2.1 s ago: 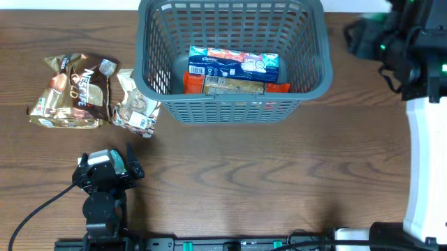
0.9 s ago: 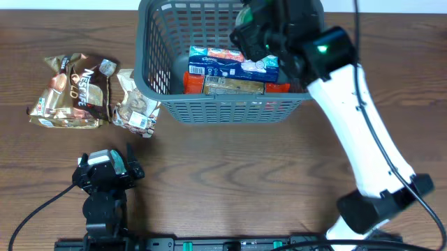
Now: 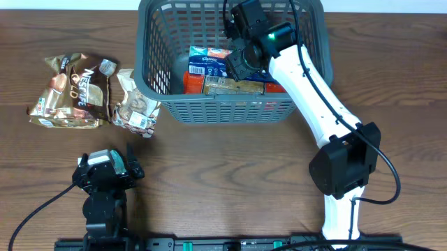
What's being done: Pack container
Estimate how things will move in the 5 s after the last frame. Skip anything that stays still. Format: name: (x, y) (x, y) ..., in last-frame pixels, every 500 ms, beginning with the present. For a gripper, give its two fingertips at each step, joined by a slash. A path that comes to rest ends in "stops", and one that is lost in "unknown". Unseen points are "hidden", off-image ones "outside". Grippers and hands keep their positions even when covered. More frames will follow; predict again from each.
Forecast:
left gripper: (85, 153)/(129, 144) (85, 153)/(129, 144) (85, 153)/(129, 144) (85, 153)/(129, 144) (85, 153)/(129, 144) (85, 153)/(129, 144) (85, 153)/(129, 144) (83, 153)/(127, 143) (54, 142)/(111, 129) (24, 93)/(99, 86) (41, 59)/(104, 63)
right gripper: (231, 73)/(251, 68) (226, 62)/(255, 56) (221, 52)/(259, 45) (272, 10)/(304, 5) (384, 11)/(412, 3) (388, 15)/(416, 3) stops

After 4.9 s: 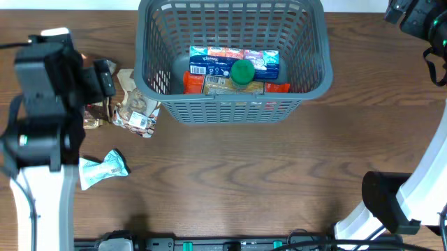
beige PanTree pouch: (136, 104) (136, 104) (136, 104) (136, 104) (138, 104) (138, 102) (135, 95) (113, 60) (79, 26) (150, 15) (219, 30)
left gripper: (36, 59)/(105, 61) (52, 59)/(102, 67) (94, 64)/(128, 80) (113, 73)/(139, 92) (127, 85)/(146, 104) (132, 95)/(141, 105) (129, 93)/(134, 100) (101, 65)/(106, 70) (64, 38)/(71, 43) (130, 13)/(135, 17) (207, 29)/(211, 34)

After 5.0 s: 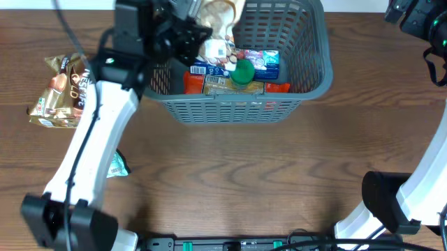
beige PanTree pouch: (219, 30) (218, 48) (209, 67) (198, 71) stops
left gripper: (207, 29)/(211, 34) (206, 37)/(215, 48) (188, 26)/(206, 48) (133, 26)/(156, 47) (54, 46)/(87, 65) (38, 50)/(65, 71) (53, 56)/(73, 79) (67, 62)/(83, 88) (73, 66)/(89, 93) (77, 68)/(90, 93) (81, 70)/(91, 91)

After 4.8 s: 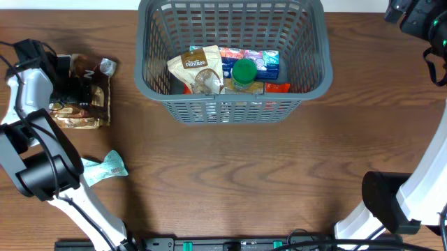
brown Nescafe Gold bag: (75, 91) (76, 91) (76, 91) (76, 91) (73, 86) (63, 69) (77, 24) (174, 24) (238, 33) (242, 52) (236, 59)
left gripper: (80, 70)/(91, 92) (82, 71)/(91, 89) (83, 73)/(90, 86) (83, 75)/(89, 85) (80, 72)/(84, 79) (66, 59)/(71, 65) (73, 32)/(78, 38) (155, 30)/(159, 37) (212, 36)/(217, 42) (225, 38)/(236, 53) (200, 20)/(221, 44)

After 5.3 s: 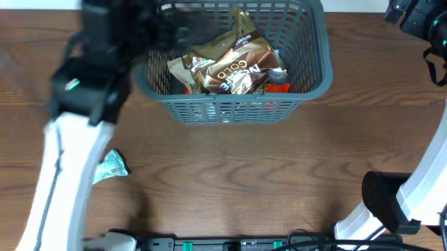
small teal packet: (103, 169) (103, 169) (103, 169) (103, 169) (103, 169) (103, 169) (102, 167) (79, 122) (40, 48) (89, 26) (141, 32)
left gripper: (171, 10)/(194, 33) (63, 87)/(110, 106) (94, 143)/(89, 181) (106, 151)/(103, 191) (100, 147)/(95, 193) (105, 143)/(98, 183) (108, 151)/(103, 175) (81, 111)/(82, 122) (35, 37)/(42, 39) (89, 18)/(97, 17) (148, 29)/(154, 29)

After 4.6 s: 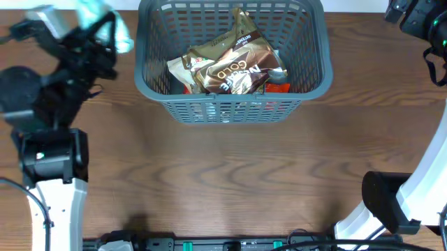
small teal packet: (103, 24) (150, 34) (187, 44) (183, 53) (175, 62) stops
left gripper: (105, 17)/(112, 15) (158, 31)/(165, 33) (199, 41)/(209, 48) (180, 34)/(210, 51) (124, 39)/(161, 50) (60, 58)/(108, 65) (64, 72)/(111, 80) (69, 85)/(115, 94) (54, 86)/(113, 88) (38, 94)/(114, 91) (61, 123)/(124, 128)

